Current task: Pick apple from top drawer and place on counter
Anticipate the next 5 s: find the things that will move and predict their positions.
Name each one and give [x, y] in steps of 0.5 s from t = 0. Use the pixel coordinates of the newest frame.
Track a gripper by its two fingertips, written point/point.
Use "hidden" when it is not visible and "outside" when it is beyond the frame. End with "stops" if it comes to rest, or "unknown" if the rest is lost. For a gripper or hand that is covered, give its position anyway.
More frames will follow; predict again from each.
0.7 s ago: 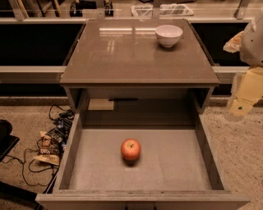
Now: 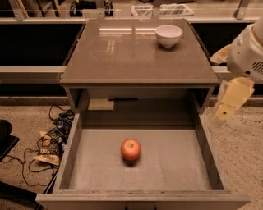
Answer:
red apple: [131, 150] [131, 150] [131, 150] [131, 150] [131, 150] [131, 150] [131, 150] [130, 149] [126, 148] [123, 120] [123, 86]
robot gripper: [215, 123]/[211, 60] [180, 137]/[178, 81] [161, 145]/[162, 93] [152, 150]/[155, 100] [143, 155]/[148, 108] [137, 160]/[143, 114] [130, 163]/[136, 124] [124, 164]/[129, 132] [119, 160]/[123, 136] [114, 132]/[117, 110] [113, 95]/[118, 77]

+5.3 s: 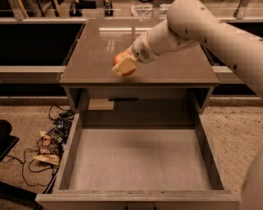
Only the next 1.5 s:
red apple: [125, 64] [132, 52] [135, 55] [135, 59]
robot gripper: [114, 71]/[119, 57] [120, 56]/[125, 47] [123, 59]/[128, 51] [123, 62]/[128, 55]

